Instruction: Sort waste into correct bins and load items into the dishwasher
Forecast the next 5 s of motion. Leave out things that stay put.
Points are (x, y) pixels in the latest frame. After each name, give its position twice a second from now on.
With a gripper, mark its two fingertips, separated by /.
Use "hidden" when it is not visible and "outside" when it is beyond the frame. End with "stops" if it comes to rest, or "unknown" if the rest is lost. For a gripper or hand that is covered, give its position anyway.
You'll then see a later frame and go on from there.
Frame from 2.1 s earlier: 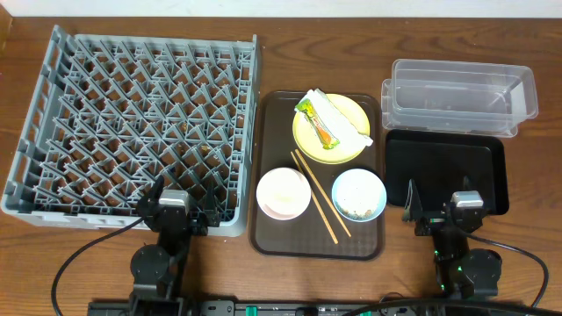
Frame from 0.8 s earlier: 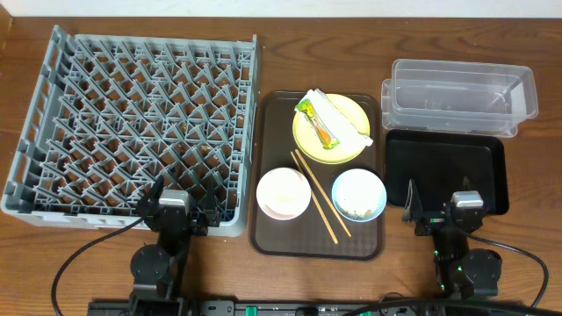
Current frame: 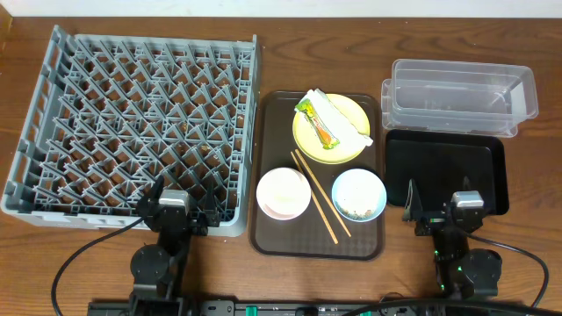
robot's left gripper: (165, 177)/(211, 182) (166, 176)/(212, 181) (164, 173)/(210, 178) (165, 179)/(212, 184) (167, 185)/(213, 187) stops
robot's right gripper: (413, 180)/(462, 179) (417, 177)/(465, 179) (418, 150)/(468, 152) (412, 136)/(460, 137) (389, 134)/(430, 130) (333, 112)/(365, 101) (312, 131)/(333, 123) (323, 131)/(323, 131) (397, 77)/(397, 77) (443, 71)/(455, 89) (340, 86)/(374, 85)

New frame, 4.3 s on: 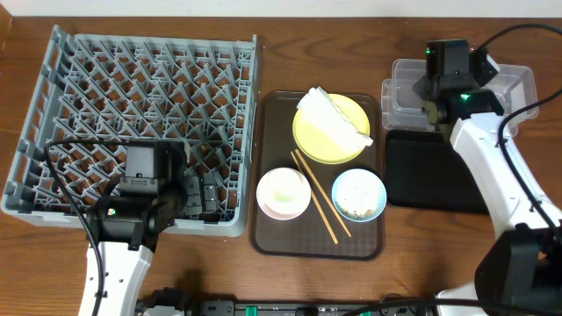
white paper napkin: (335, 119) (335, 120) (334, 120) (334, 120) (407, 90) (453, 90) hidden hidden hidden hidden (443, 106)
robot's right gripper: (445, 89)/(445, 89) (396, 59)/(426, 76) (320, 119)/(352, 111) (337, 128)/(337, 128) (404, 74)/(404, 74) (446, 72)/(456, 92) (397, 67)/(431, 83) (339, 155)/(381, 152) (324, 201)/(349, 194) (329, 204)/(337, 201) (332, 200)/(336, 199)

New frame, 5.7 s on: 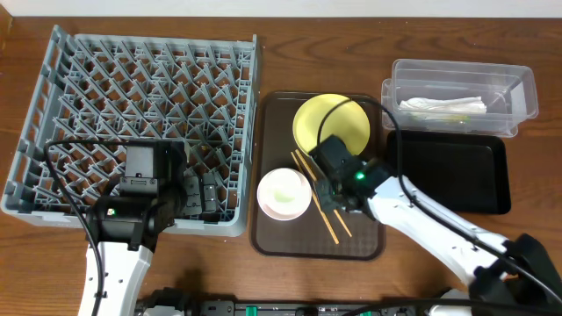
light blue bowl: (358, 188) (393, 158) (424, 159) (429, 163) (444, 165) (461, 162) (467, 159) (469, 157) (465, 155) (421, 142) (371, 143)
rice and food scraps: hidden (394, 163) (429, 167) (436, 176) (447, 190) (452, 192) (458, 190) stops
robot's right gripper: (332, 188)/(332, 188) (373, 149)/(373, 149) (412, 147)/(412, 147) (426, 151)/(426, 151) (449, 152)/(449, 152) (482, 151)/(482, 151) (480, 150)/(480, 150) (483, 147)/(483, 147) (481, 145)/(481, 145) (432, 131)/(432, 131) (368, 133)/(368, 133)

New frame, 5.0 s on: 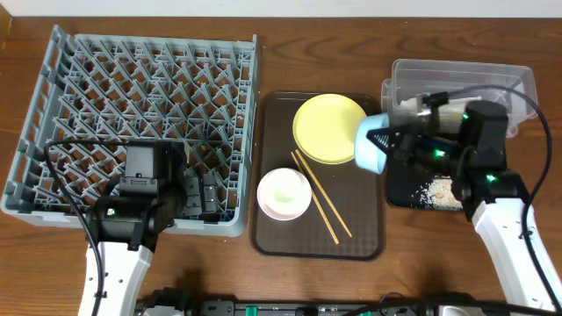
light blue bowl: (371, 143) (364, 99) (335, 132) hidden hidden hidden hidden (335, 132) stops
white cup: (284, 191) (284, 191) (284, 191) (284, 191) (284, 191) (284, 167) (285, 137) (285, 107) (277, 122) (271, 127) (269, 127)
robot's left gripper: (168, 189)/(213, 187) (168, 189)/(213, 187) (168, 189)/(213, 187) (168, 189)/(213, 187) (168, 188)/(213, 186) (168, 188)/(213, 186) (186, 163)/(229, 162) (247, 107)/(274, 132) (264, 114)/(280, 151) (266, 115)/(279, 152) (268, 119)/(279, 152)
robot's right gripper: (368, 133)/(368, 133) (344, 108)/(344, 108) (317, 137)/(317, 137) (313, 150)/(326, 144) (294, 167)/(306, 160) (298, 184)/(298, 184) (318, 125)/(318, 125) (301, 100)/(301, 100) (289, 113)/(289, 113) (280, 119)/(280, 119) (278, 120)/(278, 120)

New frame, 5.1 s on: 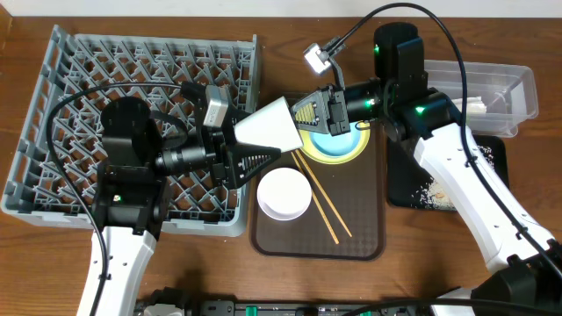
white cup: (269, 127) (267, 125) (242, 122) (186, 139) (152, 170) (160, 178) (168, 175) (169, 174) hidden (169, 174) (169, 174)
robot's left gripper: (269, 121)/(279, 151) (269, 121)/(278, 149) (240, 121)/(257, 136) (170, 167)/(195, 159) (139, 190)/(168, 177) (148, 189)/(175, 177) (146, 175)/(184, 157) (157, 155)/(199, 142) (251, 151)/(293, 158) (289, 191)/(321, 205) (297, 205)/(316, 215)
robot's right gripper: (278, 120)/(278, 120) (278, 120)/(278, 120) (295, 110)/(301, 110) (336, 128)/(353, 128) (348, 132)/(365, 131) (349, 132)/(365, 131) (349, 133)/(366, 131) (361, 139)/(398, 135) (396, 122)/(442, 133) (398, 126)/(443, 138) (398, 128)/(443, 140)

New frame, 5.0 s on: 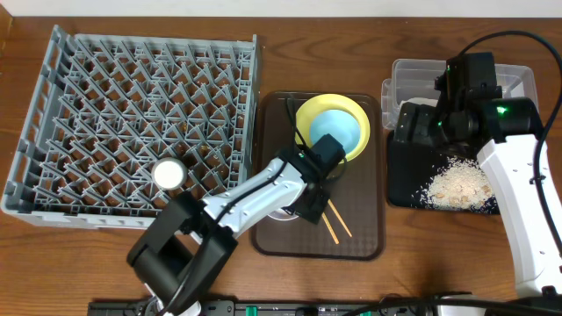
pale pink bowl: (284, 194) (284, 197) (276, 177) (236, 128) (207, 107) (198, 116) (193, 128) (197, 133) stops
robot's left gripper: (297, 205)/(316, 215) (307, 215)/(311, 217) (309, 198)/(311, 199) (255, 108)/(256, 108) (214, 94)/(215, 94) (205, 98)/(205, 97) (179, 115)/(181, 99) (155, 126)/(164, 104) (175, 100)/(210, 92) (287, 100)/(325, 118) (328, 138)/(358, 162)
robot's right gripper: (398, 128)/(443, 140) (398, 129)/(443, 141) (398, 129)/(443, 141) (398, 130)/(444, 142) (398, 131)/(444, 143) (398, 131)/(444, 143) (398, 131)/(444, 144) (401, 136)/(447, 149) (422, 137)/(469, 153) (423, 141)/(470, 158) (427, 142)/(473, 163)

